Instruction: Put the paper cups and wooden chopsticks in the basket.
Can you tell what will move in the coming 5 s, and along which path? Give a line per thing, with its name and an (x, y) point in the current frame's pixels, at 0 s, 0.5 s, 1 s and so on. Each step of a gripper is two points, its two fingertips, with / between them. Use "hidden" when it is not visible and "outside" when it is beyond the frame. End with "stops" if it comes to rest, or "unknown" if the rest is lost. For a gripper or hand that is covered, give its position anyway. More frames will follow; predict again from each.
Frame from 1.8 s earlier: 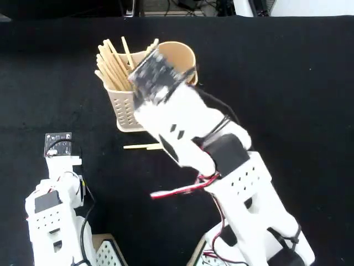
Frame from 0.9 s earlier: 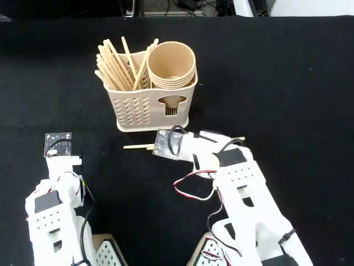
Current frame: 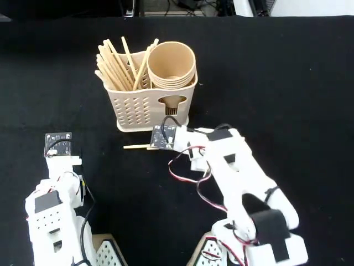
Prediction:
wooden chopstick: (173, 144) (172, 148) (171, 152) (157, 138) (136, 82) (123, 37) (112, 46) (115, 63) (120, 80) stops
wooden chopstick: (196, 144) (196, 149) (195, 154) (186, 146) (158, 98) (131, 56) (121, 66) (122, 77) (122, 81) stops
left gripper: (72, 162)/(78, 161) (72, 162)/(78, 161) (72, 162)/(78, 161) (72, 162)/(78, 161) (72, 162)/(78, 161) (72, 162)/(78, 161) (72, 162)/(78, 161) (72, 162)/(78, 161) (69, 158)/(75, 158) (62, 150)/(69, 149) (77, 157)/(83, 157)
right gripper: (190, 153)/(192, 139) (189, 151)/(190, 146) (190, 156)/(191, 151) (180, 147)/(182, 141) (149, 94)/(155, 88) (119, 42)/(127, 37) (111, 48)/(118, 44) (123, 57)/(132, 50) (156, 75)/(166, 67) (210, 122)/(216, 120) (213, 140)/(219, 139)

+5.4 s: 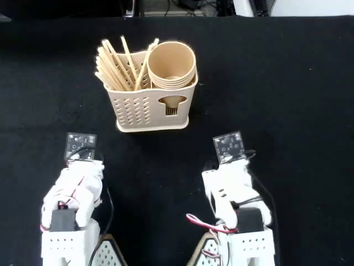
left gripper: (88, 162)/(94, 163) (85, 165)/(90, 165) (76, 165)/(82, 163) stops
right gripper: (215, 155)/(221, 154) (225, 162)/(231, 162) (233, 164)/(239, 164) stops

